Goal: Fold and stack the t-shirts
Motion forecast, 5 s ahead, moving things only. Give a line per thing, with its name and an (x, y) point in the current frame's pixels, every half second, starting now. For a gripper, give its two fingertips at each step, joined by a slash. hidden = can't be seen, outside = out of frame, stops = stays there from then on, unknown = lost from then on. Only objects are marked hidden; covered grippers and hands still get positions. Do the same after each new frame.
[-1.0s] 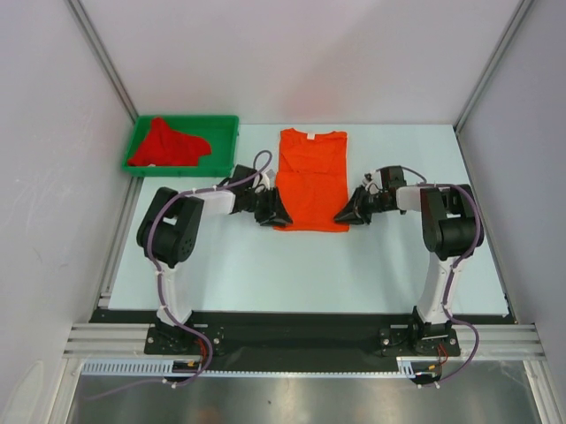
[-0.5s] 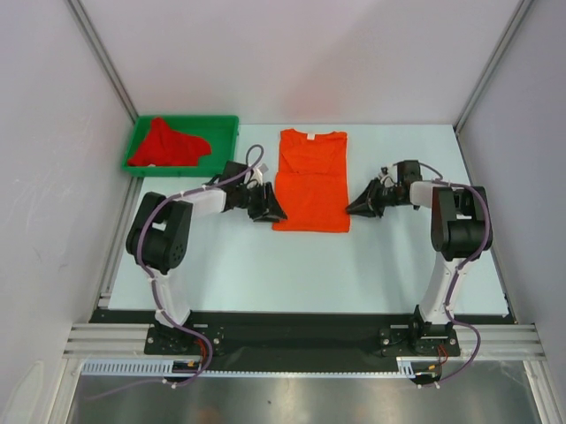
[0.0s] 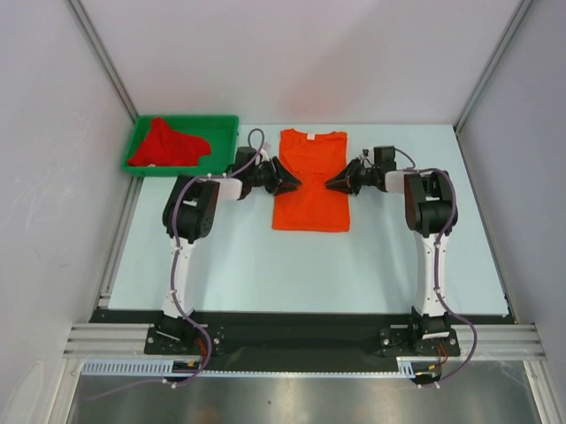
orange t-shirt: (312, 182) (312, 181) (312, 181) (312, 180) (312, 180) (312, 180) (311, 190) (309, 208) (309, 220) (311, 221) (309, 206)
robot's left gripper: (295, 187)/(300, 182) (285, 174)/(292, 168) (267, 205)/(276, 195) (274, 230)/(280, 219) (275, 233)/(278, 224) (277, 230)/(279, 224) (278, 228)/(280, 224) (277, 235)/(277, 235) (270, 274)/(270, 274) (270, 245)/(270, 245) (276, 180)/(276, 180)
robot's right gripper: (327, 184)/(328, 186) (347, 167)/(349, 173) (355, 190)/(362, 204) (348, 223)/(354, 236) (349, 223)/(353, 233) (347, 222)/(351, 232) (347, 221)/(349, 226) (348, 235)/(348, 235) (350, 272)/(350, 272) (357, 260)/(357, 260) (352, 196)/(352, 196)

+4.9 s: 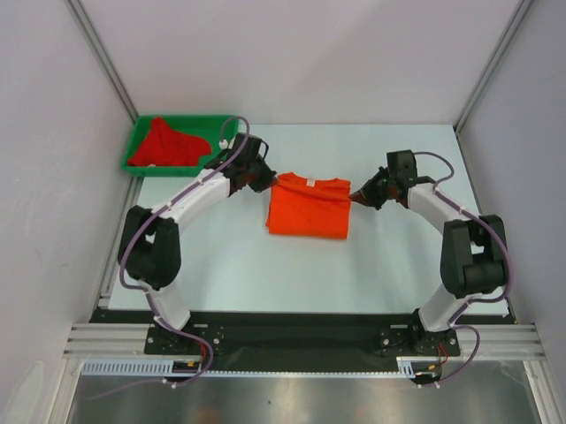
orange t-shirt: (309, 207) (311, 202) (311, 200) (311, 200) (311, 200) (311, 200) (311, 200) (344, 210) (396, 227) (428, 245) (448, 260)
robot's left gripper: (276, 180)/(276, 180) (279, 169)/(279, 169) (280, 161)/(283, 159) (293, 171)/(298, 168) (288, 175)/(292, 173) (275, 162)/(281, 159) (273, 195)/(280, 194) (256, 218)/(264, 217) (267, 226)/(275, 225) (268, 228)/(275, 228) (268, 231)/(275, 230)
robot's right gripper: (352, 198)/(352, 198) (350, 180)/(350, 180) (353, 170)/(357, 176) (325, 168)/(329, 173) (336, 175)/(337, 179) (363, 172)/(367, 182) (341, 180)/(350, 191) (350, 193)/(350, 193) (422, 233)/(422, 233) (472, 277)/(472, 277) (486, 285)/(486, 285)

